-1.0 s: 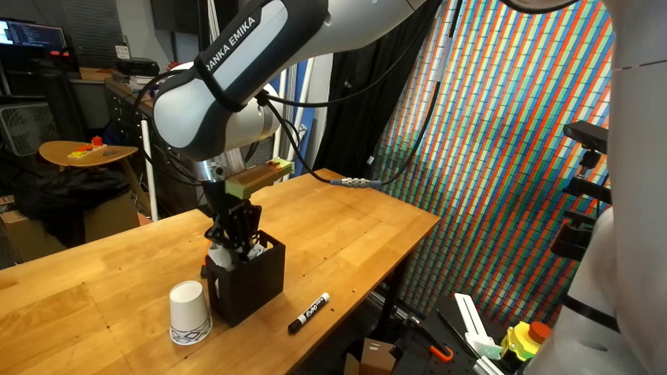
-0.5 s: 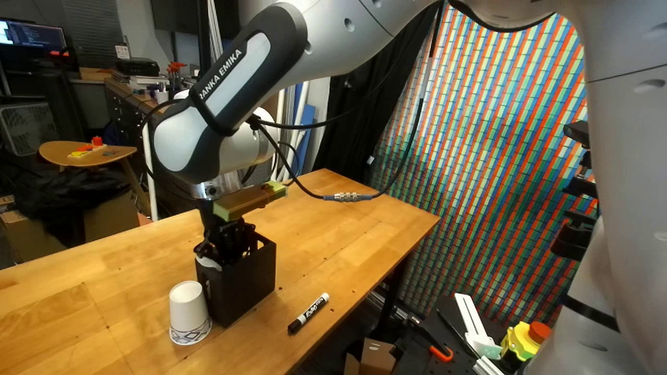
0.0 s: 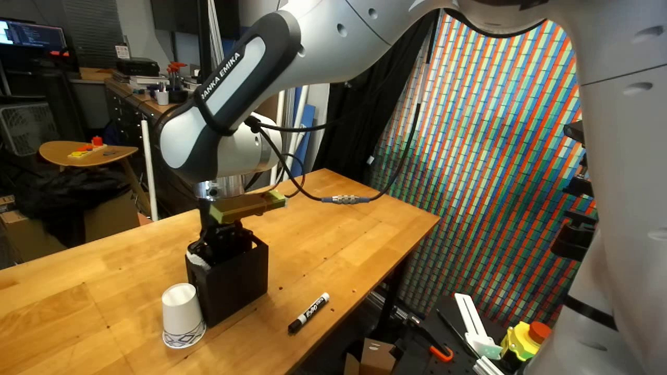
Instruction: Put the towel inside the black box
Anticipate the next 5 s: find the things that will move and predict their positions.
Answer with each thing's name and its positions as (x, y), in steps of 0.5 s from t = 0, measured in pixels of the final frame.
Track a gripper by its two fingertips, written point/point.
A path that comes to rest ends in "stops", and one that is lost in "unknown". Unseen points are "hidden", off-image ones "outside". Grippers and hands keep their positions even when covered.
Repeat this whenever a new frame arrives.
gripper: (227, 279)/(225, 280) (240, 252)/(219, 261) (233, 216)/(199, 233) (190, 230)/(175, 238) (198, 240)/(180, 251) (209, 243)/(184, 261) (204, 252)/(195, 258) (204, 253)/(202, 254) (213, 248)/(212, 249) (225, 253)/(224, 254) (240, 275)/(238, 276)

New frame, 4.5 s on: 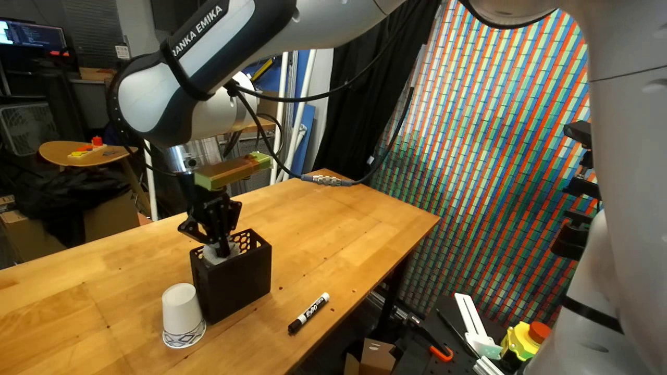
black box: (230, 276) (230, 277) (230, 278) (230, 278) (230, 278) (230, 278) (230, 278) (230, 278) (233, 277) (239, 273) (245, 269)
gripper: (226, 254)/(225, 255) (240, 276)/(239, 277) (245, 278)/(239, 282) (244, 250)/(220, 266) (227, 233)/(213, 241) (219, 240)/(218, 241) (219, 245)/(219, 245) (221, 249)/(220, 250) (226, 257)/(225, 258) (240, 265)/(239, 265) (247, 275)/(246, 276)

